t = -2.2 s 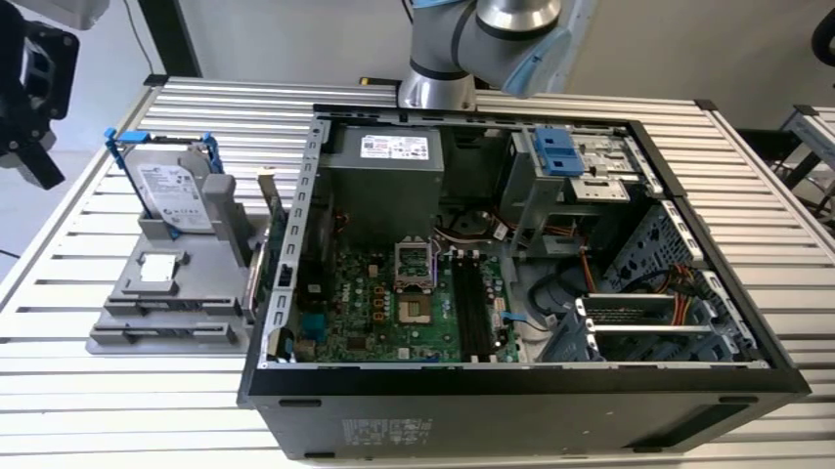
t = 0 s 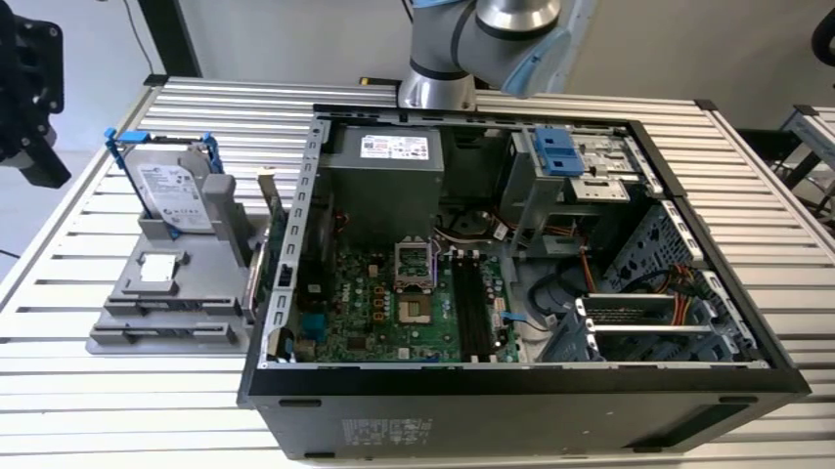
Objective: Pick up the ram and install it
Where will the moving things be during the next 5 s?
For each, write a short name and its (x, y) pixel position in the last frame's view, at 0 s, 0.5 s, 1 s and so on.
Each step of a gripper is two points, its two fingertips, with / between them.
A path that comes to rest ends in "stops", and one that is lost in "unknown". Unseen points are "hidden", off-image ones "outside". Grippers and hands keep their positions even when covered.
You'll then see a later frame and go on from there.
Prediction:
gripper: (56, 180)/(56, 180) (59, 177)/(59, 177) (59, 177)/(59, 177) (58, 177)/(58, 177) (75, 126)/(16, 207) (75, 126)/(16, 208) (75, 126)/(16, 208) (79, 127)/(23, 209) (85, 136)/(31, 218) (86, 139)/(33, 221) (89, 142)/(37, 223)

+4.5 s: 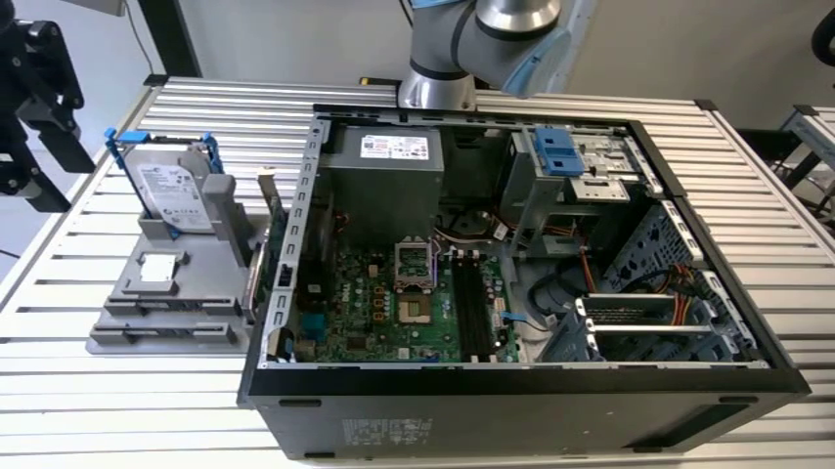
gripper: (86, 139)/(33, 221) (89, 142)/(37, 223) (95, 150)/(44, 231) (110, 172)/(65, 251) (115, 180)/(71, 258) (116, 181)/(72, 259) (119, 186)/(76, 263) (123, 193)/(82, 270) (127, 200)/(87, 277) (131, 206)/(92, 283) (135, 213)/(98, 289)

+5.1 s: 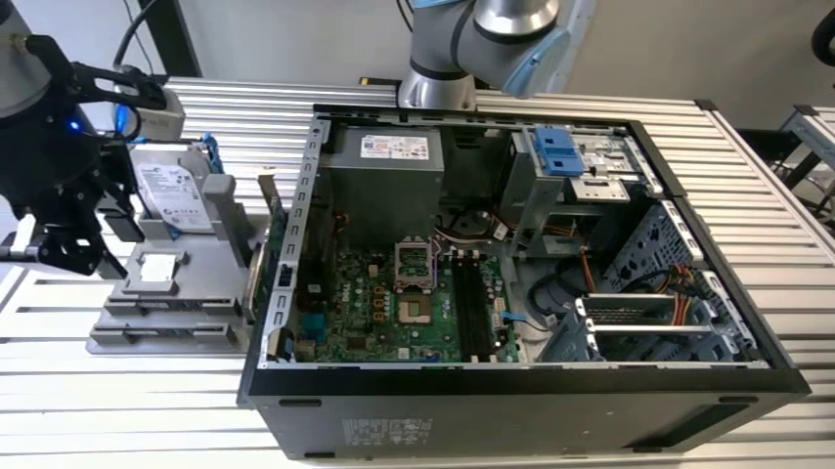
gripper: (136, 215)/(99, 291) (140, 221)/(104, 297) (143, 227)/(108, 302) (146, 234)/(112, 309) (148, 244)/(114, 320) (150, 252)/(118, 328) (153, 259)/(122, 334) (157, 265)/(126, 341) (160, 271)/(130, 346) (163, 276)/(134, 350) (166, 281)/(138, 354)

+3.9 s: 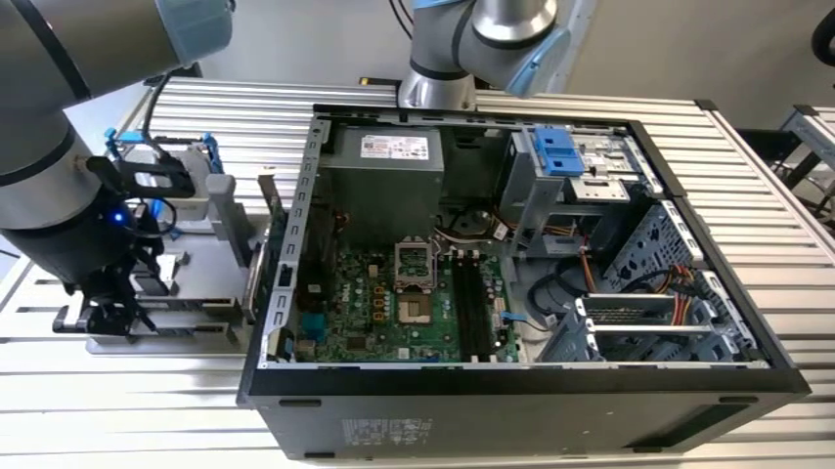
gripper: (160, 270)/(129, 345) (162, 275)/(133, 349) (165, 280)/(137, 354) (168, 285)/(140, 358) (171, 289)/(144, 361) (173, 292)/(146, 364) (173, 293)/(146, 365) (172, 291)/(145, 363) (171, 290)/(144, 362) (167, 307)/(152, 348) (162, 329)/(162, 329)

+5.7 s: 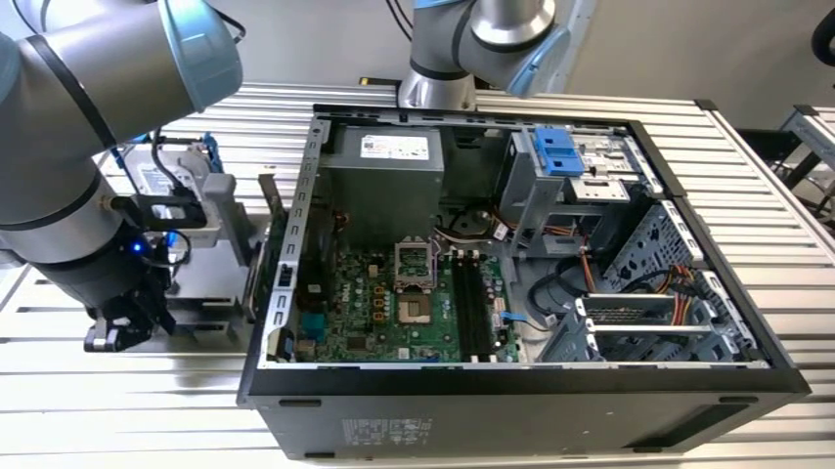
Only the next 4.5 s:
RAM stick: (163, 331) (163, 331) (162, 330) (161, 329) (157, 325) (153, 320) (149, 316) (144, 311) (141, 307) (137, 304)
gripper: (162, 329)/(162, 329) (162, 329)/(162, 329) (162, 329)/(162, 329) (161, 329)/(161, 329) (157, 323)/(157, 323) (152, 318)/(152, 318) (148, 313)/(148, 313) (145, 309)/(145, 309) (143, 306)/(143, 306) (139, 301)/(139, 301)

